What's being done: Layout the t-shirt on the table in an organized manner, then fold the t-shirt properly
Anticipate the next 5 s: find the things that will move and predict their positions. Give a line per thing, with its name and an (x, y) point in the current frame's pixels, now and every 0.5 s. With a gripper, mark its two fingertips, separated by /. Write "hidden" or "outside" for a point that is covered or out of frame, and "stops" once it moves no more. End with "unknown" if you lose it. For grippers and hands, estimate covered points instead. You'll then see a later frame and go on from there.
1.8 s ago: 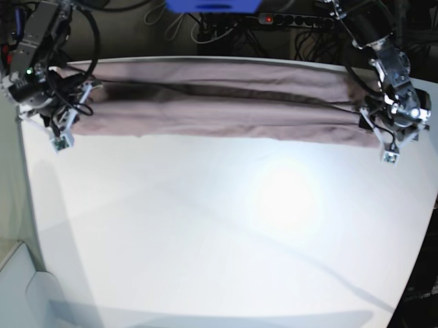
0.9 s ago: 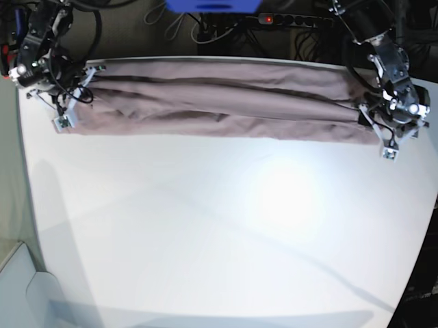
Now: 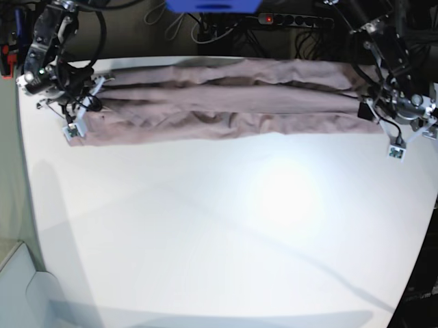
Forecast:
mauve t-shirt: (227, 101) (231, 101) (231, 101) (231, 102) (231, 104) (230, 106) (229, 109) (229, 108) (232, 109) stops
robot's left gripper: (411, 128)/(372, 116) (414, 107)/(373, 97) (410, 92)/(371, 88) (398, 100)/(361, 98) (394, 105)/(357, 101) (367, 110)/(363, 109) (366, 113)/(364, 113) (374, 108)/(372, 108) (385, 123)/(383, 123) (390, 117)/(377, 114) (408, 112)/(388, 111)
robot's right gripper: (98, 103)/(97, 104) (100, 106)/(99, 106) (100, 106)/(99, 107) (100, 106)/(99, 107) (101, 109)/(99, 109) (102, 114)/(101, 114) stops

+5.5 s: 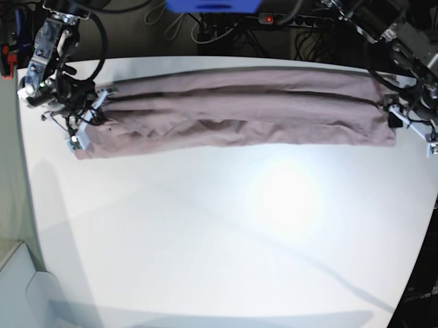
mauve t-shirt: (235, 108) (235, 108) (235, 109) (235, 110) (235, 113) (235, 117) (233, 123) (206, 123) (195, 123) (190, 123) (190, 123)
robot's left gripper: (421, 120)/(392, 122) (414, 120)/(387, 123) (405, 114)/(379, 117) (399, 111)/(374, 114) (377, 122)/(373, 123) (382, 120)/(380, 120) (390, 150)/(387, 150) (314, 146)/(311, 145) (226, 138)/(223, 135) (212, 126)/(210, 124) (211, 142)/(207, 141)

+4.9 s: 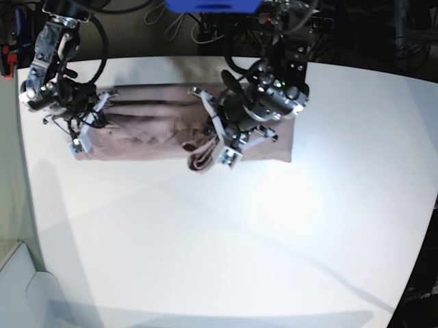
robot's left gripper: (210, 133)/(207, 131) (208, 139)/(205, 139) (192, 139)/(189, 138) (206, 135)/(180, 128) (238, 155)/(211, 146) (331, 156)/(306, 156) (328, 146)/(304, 147) (327, 135)/(304, 136) (327, 134)/(304, 135) (327, 134)/(304, 135) (316, 136)/(316, 136)
robot's right gripper: (103, 118)/(102, 119) (103, 118)/(102, 119) (103, 118)/(102, 119) (103, 118)/(102, 119) (103, 120)/(101, 120) (102, 118)/(87, 123) (93, 126)/(70, 128) (96, 125)/(73, 127) (94, 125)/(71, 125) (94, 128)/(79, 128) (90, 128)/(88, 128)

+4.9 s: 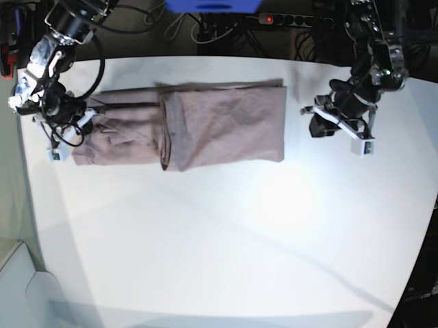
mauve t-shirt: (184, 125) (185, 125) (187, 125) (190, 126) (205, 127) (224, 128) (237, 127) (244, 126) (241, 127) (244, 128) (256, 126)
robot's left gripper: (319, 135)/(312, 135) (310, 126)/(310, 126) (293, 132)/(293, 132) (292, 133)/(292, 133) (292, 132)/(292, 132) (291, 130)/(291, 130) (291, 130)/(291, 130) (294, 126)/(294, 126) (325, 120)/(325, 121) (329, 114)/(329, 114) (328, 111)/(328, 111)
robot's right gripper: (90, 128)/(88, 128) (90, 128)/(88, 128) (95, 123)/(92, 123) (91, 130)/(88, 131) (139, 134)/(136, 135) (211, 142)/(209, 145) (273, 130)/(271, 133) (278, 129)/(276, 131) (274, 131)/(272, 133) (290, 134)/(288, 136) (304, 127)/(301, 132)

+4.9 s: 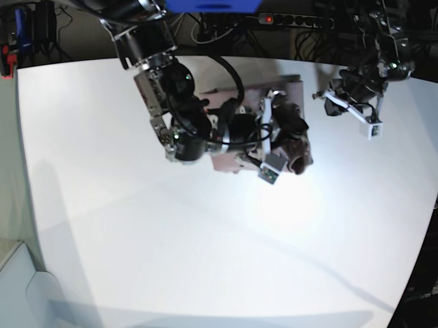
mauve t-shirt: (256, 126) (254, 124) (253, 124) (253, 124) (252, 124) (251, 123) (234, 132) (220, 136) (207, 139) (196, 144) (192, 148)
robot's left gripper: (328, 113)/(328, 113) (331, 97)/(331, 97) (332, 105)/(332, 105) (344, 134)/(311, 132) (308, 130)/(278, 130) (299, 133)/(277, 133) (273, 138)/(270, 138) (252, 162)/(249, 158) (193, 178)/(193, 173) (189, 179)/(190, 174) (188, 203)/(190, 167)
robot's right gripper: (303, 128)/(302, 131) (311, 120)/(296, 145) (229, 148)/(209, 169) (152, 141)/(131, 156) (132, 137)/(110, 150) (132, 139)/(111, 151) (125, 140)/(104, 153) (57, 136)/(35, 139) (41, 119)/(19, 120) (39, 116)/(17, 116) (40, 116)/(18, 116)

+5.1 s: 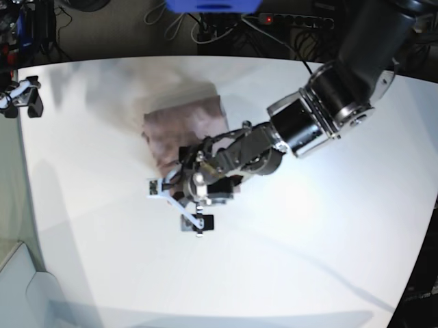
robot's left gripper: (190, 209)/(190, 171) (202, 252)/(193, 212) (273, 262)/(243, 232) (407, 187)/(371, 170) outside/(420, 107) outside/(416, 103) outside/(418, 104) outside/(403, 92) (437, 93)/(401, 87) (416, 83)/(410, 82) (379, 41)/(379, 41)
robot's right gripper: (40, 115)/(19, 116) (52, 117)/(30, 119) (109, 116)/(85, 124) (189, 135)/(186, 137) (211, 128)/(210, 129) (219, 121)/(219, 122) (228, 142)/(227, 143) (155, 131)/(154, 132) (160, 124)/(159, 124) (108, 122)/(107, 122) (47, 61)/(46, 61)

